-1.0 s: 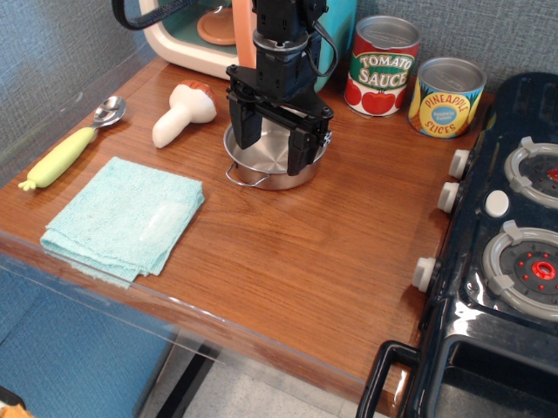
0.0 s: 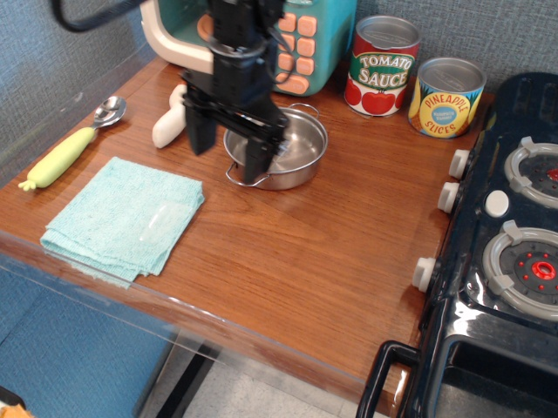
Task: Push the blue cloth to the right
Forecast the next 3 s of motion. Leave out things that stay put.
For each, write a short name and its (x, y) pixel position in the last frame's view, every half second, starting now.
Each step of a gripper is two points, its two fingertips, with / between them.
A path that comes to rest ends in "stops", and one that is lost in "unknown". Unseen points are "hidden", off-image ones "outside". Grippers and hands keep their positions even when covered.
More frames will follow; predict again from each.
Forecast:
light blue folded cloth: (125, 219) (124, 218) (121, 216) (193, 249) (265, 281) (302, 298) (315, 304)
black robot gripper: (201, 152)/(251, 182) (120, 187)/(168, 215) (104, 204)/(149, 225) (173, 229)/(224, 256) (243, 255)/(298, 286) (279, 271)/(337, 304) (293, 280)/(352, 312)

